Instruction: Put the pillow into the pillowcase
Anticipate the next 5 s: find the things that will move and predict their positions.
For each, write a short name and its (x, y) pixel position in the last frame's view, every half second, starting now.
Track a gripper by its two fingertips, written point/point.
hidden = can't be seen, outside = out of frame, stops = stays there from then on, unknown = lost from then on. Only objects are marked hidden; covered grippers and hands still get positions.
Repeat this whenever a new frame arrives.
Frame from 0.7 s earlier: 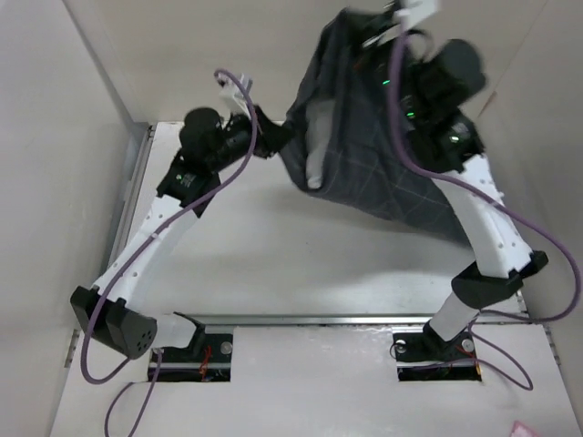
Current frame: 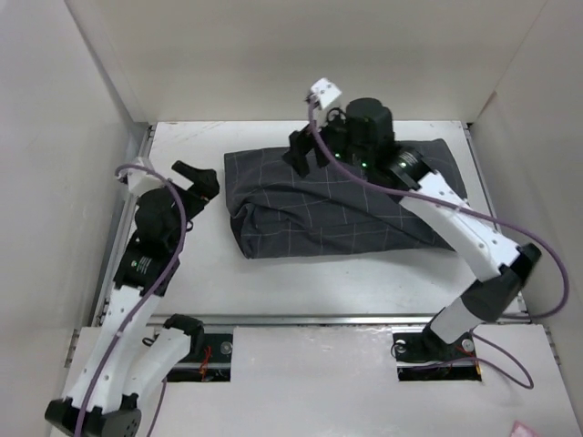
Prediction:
dark checked pillowcase: (344, 199) (350, 199) (349, 189) (348, 191) (347, 202) (347, 205) (347, 207) (347, 207) (347, 207) (345, 204) (342, 200)
robot's left gripper: (188, 192)/(215, 171) (238, 221)/(266, 211) (259, 174)/(261, 174) (237, 190)/(239, 189) (220, 271)/(245, 250) (196, 186)/(223, 165) (214, 184)/(233, 171) (232, 175)/(237, 172) (229, 183)/(242, 172) (238, 169)/(239, 168) (225, 145)/(226, 144)
robot's right gripper: (283, 154)/(309, 132) (384, 154)/(416, 158) (389, 145)/(417, 152) (385, 141)/(412, 148) (388, 141)/(414, 149) (435, 116)/(466, 127) (434, 141)/(464, 154) (441, 148)/(470, 163) (443, 146)/(473, 161) stops

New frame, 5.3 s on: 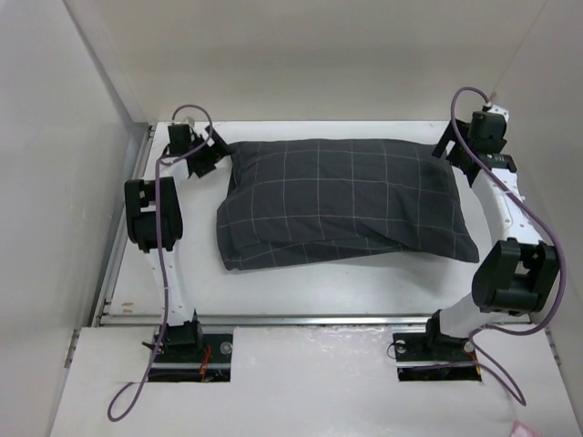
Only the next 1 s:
robot's left gripper: (215, 167)/(234, 152) (200, 123)/(227, 110) (240, 175)/(269, 168)
robot's right gripper: (442, 149)/(472, 162) (451, 164)/(478, 184) (440, 194)/(463, 216)

